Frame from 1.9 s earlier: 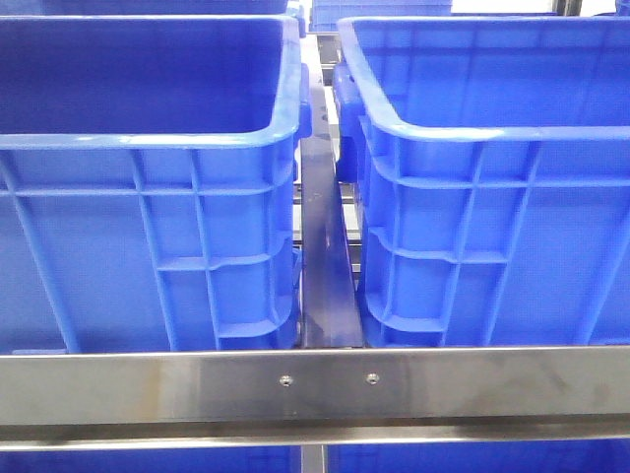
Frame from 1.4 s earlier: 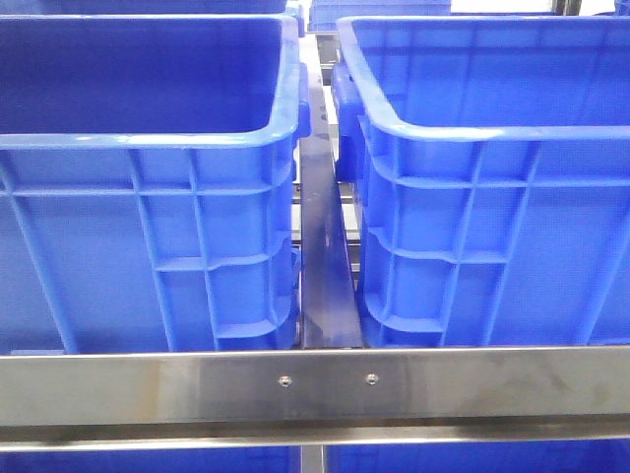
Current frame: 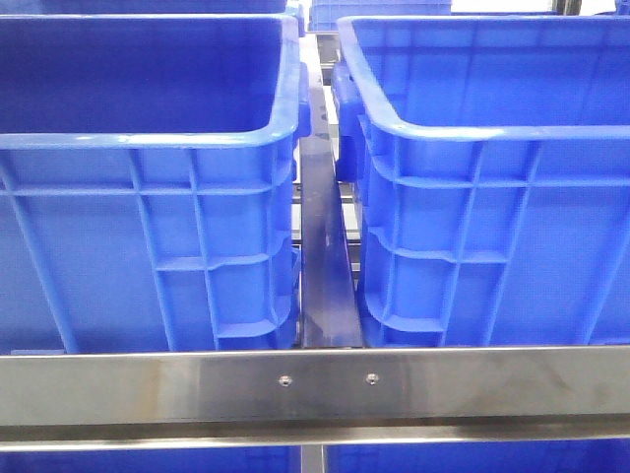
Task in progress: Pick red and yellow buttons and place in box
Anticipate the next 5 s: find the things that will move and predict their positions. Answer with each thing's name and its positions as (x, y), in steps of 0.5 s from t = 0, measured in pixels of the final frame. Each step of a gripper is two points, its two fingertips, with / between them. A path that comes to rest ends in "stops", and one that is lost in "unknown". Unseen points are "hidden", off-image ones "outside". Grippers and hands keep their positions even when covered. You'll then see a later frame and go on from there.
red push button: hidden hidden hidden hidden hidden hidden (194, 9) (301, 8) stops
left gripper: outside (0, 103)/(6, 103) (0, 163)/(41, 158) (0, 185)/(41, 182) outside outside outside outside outside outside outside

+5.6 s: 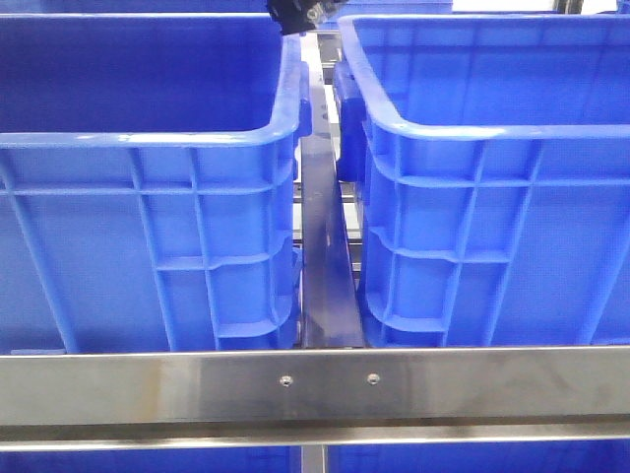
red push button: (299, 8) (299, 8) (299, 8) (324, 6) (437, 6) (531, 45) (522, 106) (511, 138) hidden (511, 138) (511, 138)
left gripper: outside outside outside outside (260, 14)/(320, 0) (260, 15)/(320, 0) (260, 15)/(320, 0) (261, 13)/(320, 0) (262, 12)/(320, 0) (262, 12)/(320, 0) (174, 34)/(247, 29)
right gripper: outside outside (348, 13)/(345, 0) (330, 0)/(330, 0) outside (513, 15)/(547, 15) (494, 84)/(536, 82) (477, 120)/(522, 118) (468, 122)/(527, 124) (477, 75)/(528, 76) outside

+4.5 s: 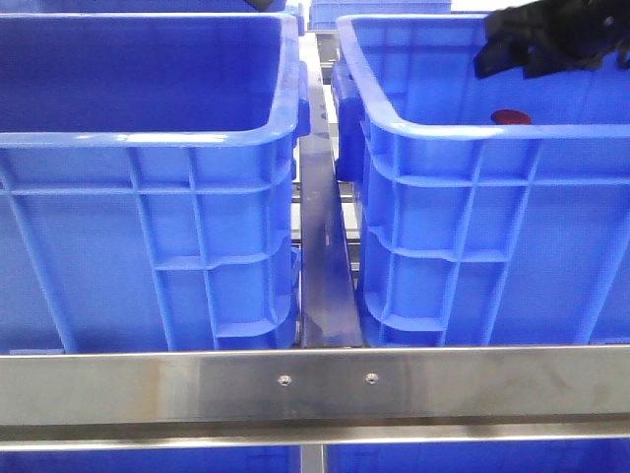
yellow push button: hidden hidden hidden hidden hidden hidden (134, 115) (197, 12) (314, 9) (345, 6) (345, 6)
left gripper: (262, 12)/(320, 0) (174, 34)/(247, 29) (68, 61)/(157, 64) (28, 104)/(125, 108) (74, 155)/(151, 151) (96, 177)/(136, 175) (96, 134)/(144, 132) (177, 12)/(217, 4) outside outside outside

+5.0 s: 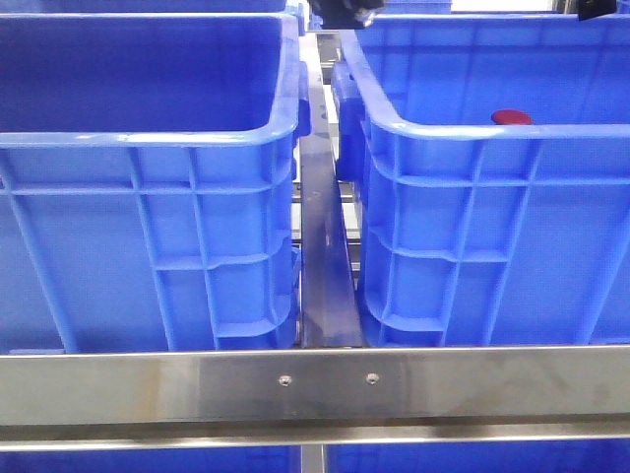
yellow push button: (345, 6) hidden hidden (610, 93) hidden (595, 135) stops
left gripper: outside (290, 4)/(403, 15) (288, 3)/(399, 16) (286, 3)/(396, 17) (286, 3)/(395, 17) (285, 3)/(394, 17) (283, 1)/(390, 9) outside outside outside outside
right gripper: outside outside outside (597, 59)/(628, 61) (578, 95)/(617, 95) (561, 109)/(616, 106) outside outside outside outside outside

